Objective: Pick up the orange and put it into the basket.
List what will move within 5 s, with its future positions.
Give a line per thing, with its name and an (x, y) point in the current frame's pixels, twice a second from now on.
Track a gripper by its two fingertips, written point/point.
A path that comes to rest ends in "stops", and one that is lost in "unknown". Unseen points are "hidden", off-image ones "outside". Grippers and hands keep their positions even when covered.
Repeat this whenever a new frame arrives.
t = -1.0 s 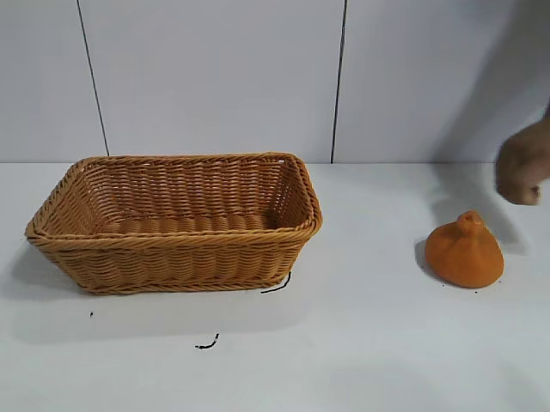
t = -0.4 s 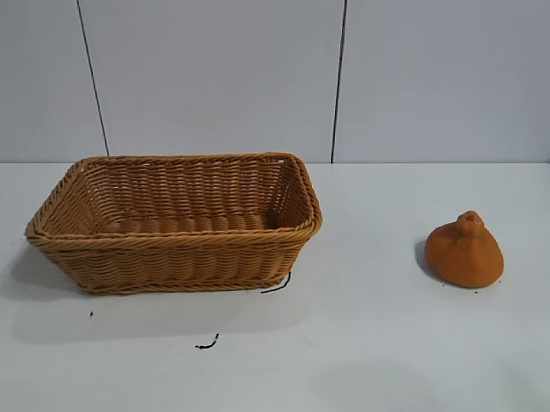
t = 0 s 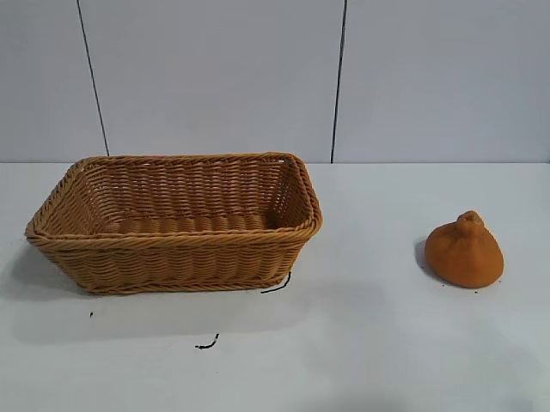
orange with knobby top: (464, 251) (464, 251) (464, 251) (462, 201) (460, 151) (443, 118) (362, 155) (281, 191) (213, 222) stops
black robot gripper: outside outside (470, 179)/(547, 187) (462, 154)/(526, 153) (454, 129)/(505, 120) (429, 115)/(471, 99) (339, 144)/(388, 130) (249, 172)/(304, 160) (191, 191)/(253, 181) (307, 155)/(372, 151) (413, 129)/(480, 129)

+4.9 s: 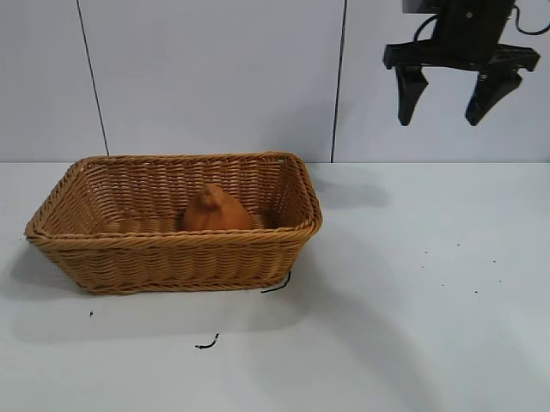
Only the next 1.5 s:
black robot gripper: (404, 125)/(473, 125) (464, 147)/(521, 148) (499, 160)/(548, 161) outside

